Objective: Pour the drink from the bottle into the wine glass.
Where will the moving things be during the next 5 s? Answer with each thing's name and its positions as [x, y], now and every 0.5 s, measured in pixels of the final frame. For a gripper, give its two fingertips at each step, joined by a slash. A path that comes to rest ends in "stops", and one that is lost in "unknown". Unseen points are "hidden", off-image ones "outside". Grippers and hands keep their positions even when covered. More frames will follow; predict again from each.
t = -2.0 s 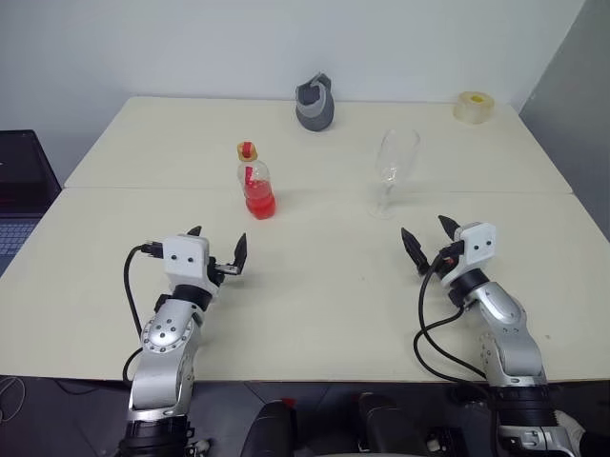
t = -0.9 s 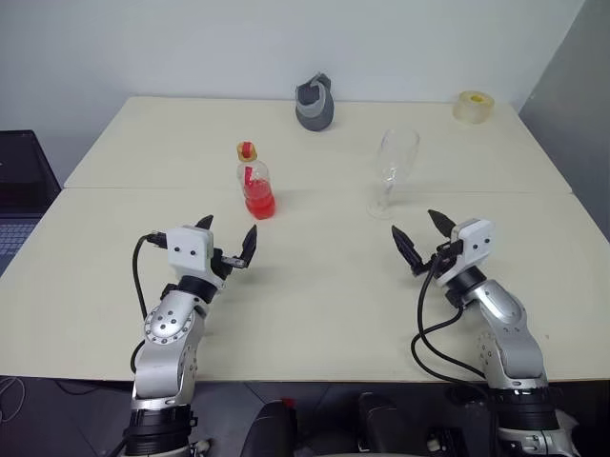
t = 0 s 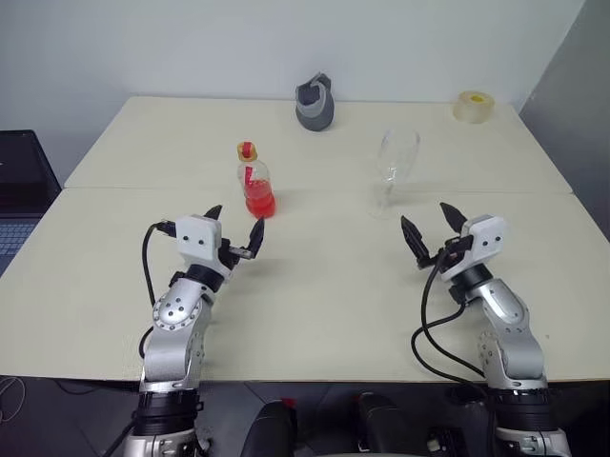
plastic bottle of red drink: [255, 184] [255, 184] [255, 184] [260, 181] [288, 179] [328, 222] [343, 262] [342, 269] [341, 279] [342, 260] [337, 241]
yellow bottle cap with red tape: [247, 150] [247, 150] [247, 150] [252, 150] [281, 149] [330, 192] [358, 234] [358, 244] [357, 255] [354, 233] [348, 211]
left gripper: [221, 205]/[263, 216] [232, 197]/[270, 204] [241, 189]/[280, 194] [248, 185]/[281, 188] [276, 177]/[304, 185] [321, 214]/[344, 229] [345, 248]/[360, 270] [345, 256]/[360, 279] [345, 266]/[357, 289] [340, 247]/[356, 268] [329, 228]/[348, 247]
right gripper: [401, 216]/[440, 202] [360, 242]/[392, 216] [356, 243]/[386, 217] [342, 251]/[370, 219] [343, 252]/[369, 221] [345, 251]/[369, 215] [343, 251]/[364, 210] [348, 256]/[354, 228] [354, 266]/[346, 244] [342, 240]/[354, 213] [327, 213]/[359, 189]

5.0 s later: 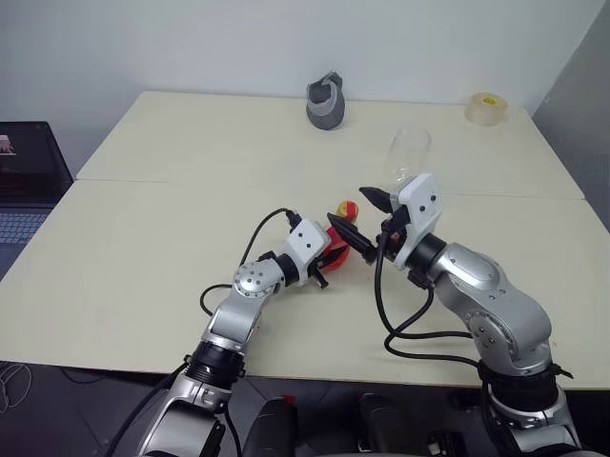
plastic bottle of red drink: [337, 241] [337, 241] [333, 260] [332, 236] [337, 237] [340, 237] [338, 233] stops
yellow bottle cap with red tape: [348, 211] [347, 210] [341, 229] [337, 207] [345, 208] [349, 207] [347, 202] [345, 198] stops
left gripper: [329, 228]/[348, 247] [329, 228]/[348, 247] [328, 248]/[346, 269] [324, 223]/[346, 240] [329, 225]/[350, 242] [331, 225]/[352, 243] [330, 222]/[351, 239] [328, 218]/[350, 235] stops
right gripper: [327, 213]/[359, 189] [335, 211]/[349, 199] [334, 238]/[335, 218] [347, 220]/[371, 187] [342, 210]/[371, 179] [346, 209]/[377, 177] [340, 204]/[372, 174] [335, 199]/[366, 171] [356, 204]/[387, 177] [318, 204]/[345, 178] [324, 197]/[344, 180]

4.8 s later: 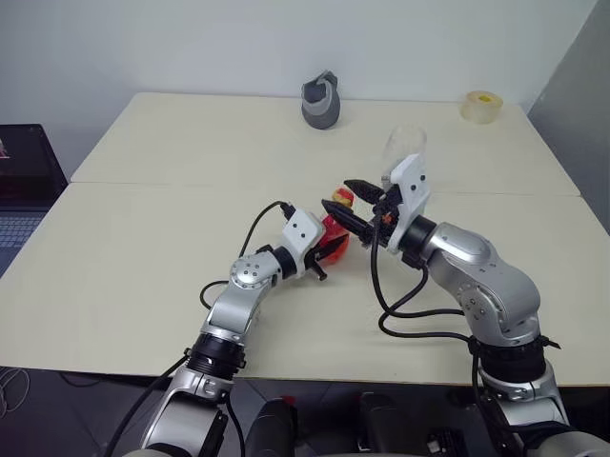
plastic bottle of red drink: [335, 229] [335, 229] [326, 226] [301, 216] [276, 206] [232, 198] [206, 198] [205, 199] [204, 198] [200, 199] [198, 199]
yellow bottle cap with red tape: [342, 198] [345, 193] [368, 201] [393, 229] [419, 257] hidden hidden hidden hidden hidden hidden
left gripper: [325, 218]/[348, 235] [325, 218]/[348, 235] [315, 215]/[338, 231] [290, 208]/[315, 222] [265, 200]/[292, 213] [218, 194]/[248, 201] [192, 200]/[228, 205] [185, 217]/[225, 222] [204, 229]/[242, 243] [261, 229]/[288, 256] [281, 228]/[304, 261]
right gripper: [321, 200]/[344, 182] [329, 192]/[345, 178] [347, 200]/[361, 184] [358, 227]/[374, 203] [369, 255]/[387, 222] [323, 249]/[344, 212] [289, 244]/[311, 204] [293, 250]/[315, 209] [327, 237]/[353, 208] [356, 207]/[385, 195] [374, 192]/[392, 189]

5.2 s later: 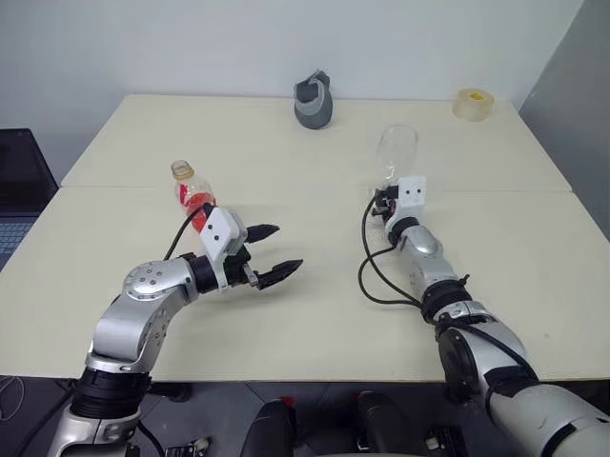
clear wine glass: [392, 171] [370, 177] [331, 202] [315, 204] [317, 204] [317, 204] [317, 204] [323, 205] stops
left gripper: [279, 228]/[303, 261] [260, 244]/[284, 276] [244, 242]/[269, 274] [239, 230]/[267, 264] [221, 204]/[254, 237] [220, 196]/[254, 230] [213, 209]/[250, 241] [164, 217]/[209, 228] [163, 204]/[205, 212] [180, 200]/[220, 210] [182, 204]/[222, 216]
right gripper: [378, 190]/[388, 189] [353, 196]/[362, 193] [317, 224]/[328, 219] [310, 227]/[318, 221] [298, 240]/[322, 221] [304, 256]/[325, 229] [319, 282]/[335, 246] [329, 285]/[344, 242] [324, 268]/[343, 220] stops

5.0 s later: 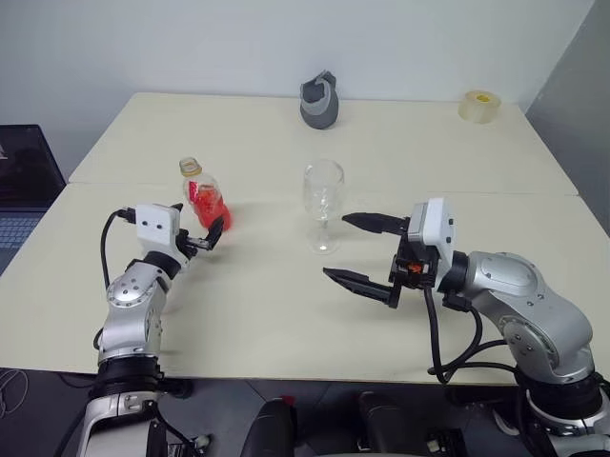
plastic bottle of red drink: [205, 197] [205, 197] [209, 197] [218, 195] [275, 134] [270, 139] [272, 133] [276, 130] [278, 129] stops
left gripper: [182, 204]/[222, 216] [188, 199]/[228, 208] [198, 189]/[233, 197] [207, 186]/[236, 193] [261, 132]/[282, 151] [274, 125]/[276, 150] [281, 116]/[275, 142] [285, 111]/[277, 138] [287, 108]/[278, 134] stops
right gripper: [323, 268]/[342, 217] [319, 271]/[337, 219] [316, 272]/[334, 219] [316, 263]/[337, 212] [322, 215]/[355, 176] [328, 209]/[362, 175] [323, 213]/[357, 179] [321, 212]/[356, 180] [320, 219]/[354, 187] stops

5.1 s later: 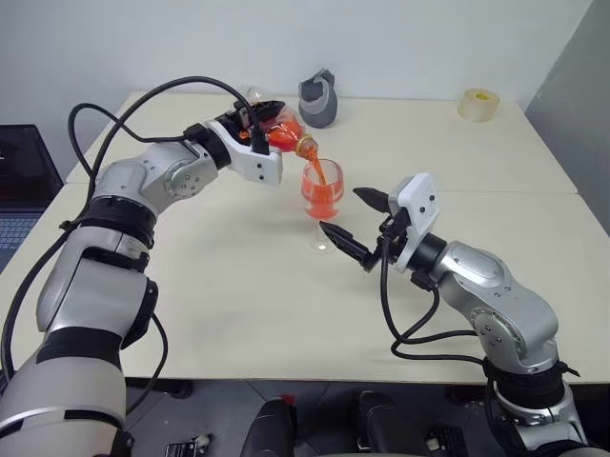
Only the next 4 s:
plastic bottle of red drink: [276, 125] [274, 123] [275, 123] [275, 129] [232, 149] [197, 185] [201, 194] stops
left gripper: [285, 104]/[275, 130] [283, 103]/[274, 129] [284, 102]/[275, 129] [278, 111]/[276, 135] [217, 147]/[247, 154] [181, 177]/[213, 181] [183, 187]/[220, 190] [176, 199]/[220, 203] [165, 225]/[213, 230]
right gripper: [319, 222]/[353, 189] [320, 222]/[353, 189] [321, 221]/[354, 188] [318, 226]/[351, 192] [315, 253]/[340, 211] [302, 261]/[327, 219] [302, 257]/[326, 217] [319, 250]/[346, 215] [360, 239]/[393, 218]

